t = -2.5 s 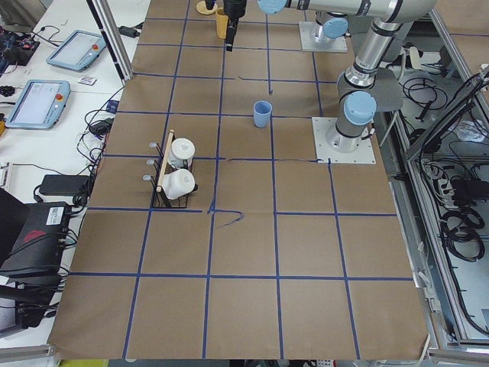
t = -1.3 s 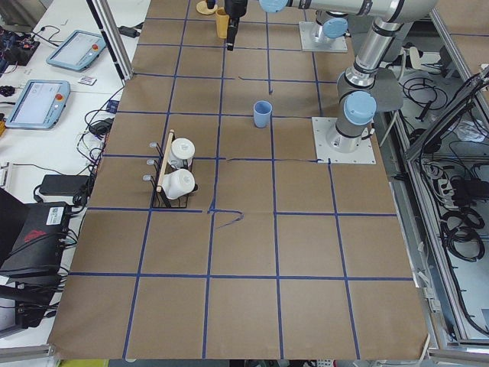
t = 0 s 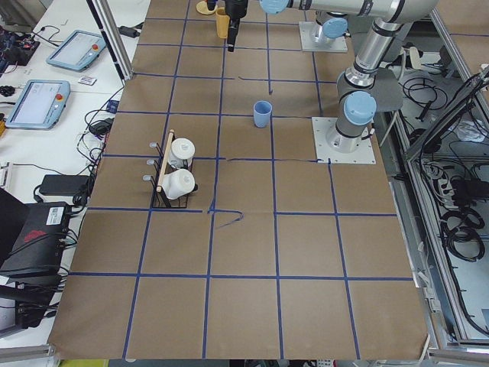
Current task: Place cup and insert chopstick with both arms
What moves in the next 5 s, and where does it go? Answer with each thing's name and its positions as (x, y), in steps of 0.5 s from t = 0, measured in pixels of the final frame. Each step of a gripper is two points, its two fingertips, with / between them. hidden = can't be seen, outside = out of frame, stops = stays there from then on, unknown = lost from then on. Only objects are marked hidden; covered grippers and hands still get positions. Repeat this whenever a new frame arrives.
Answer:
light blue cup: (262, 114) (262, 114) (262, 114) (262, 114) (261, 113) (251, 106) (241, 98) (228, 89) (210, 75) (201, 68) (199, 68)
robot's left gripper: (231, 52)/(234, 38) (231, 53)/(234, 38) (235, 62)/(237, 47) (250, 91)/(251, 77) (262, 106)/(261, 93) (264, 107)/(264, 101) (252, 101)/(252, 101) (229, 79)/(229, 78) (208, 63)/(208, 62) (200, 58)/(200, 57) (199, 59)/(199, 55)
robot's right gripper: outside outside outside outside outside (239, 2)/outside (237, 3)/outside (237, 3)/outside stops

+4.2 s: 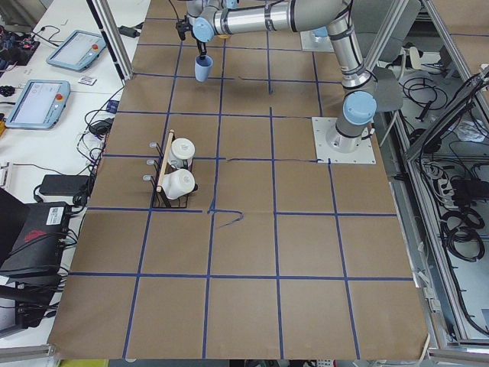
pink chopstick: hidden hidden hidden hidden hidden (212, 2) (204, 18) (201, 32) (200, 43) (201, 47) (202, 51)
robot's left gripper: (203, 59)/(203, 59) (200, 59)/(200, 58) (198, 58)/(197, 50) (207, 50)/(206, 37) (237, 47)/(236, 34) (241, 53)/(242, 39) (234, 56)/(238, 41) stops
robot's right gripper: (237, 3)/(237, 1) (237, 3)/(237, 1) (237, 1)/outside outside outside outside outside (208, 16)/(208, 15) (206, 29)/(206, 28) (205, 38)/(205, 36) (196, 25)/(197, 17)

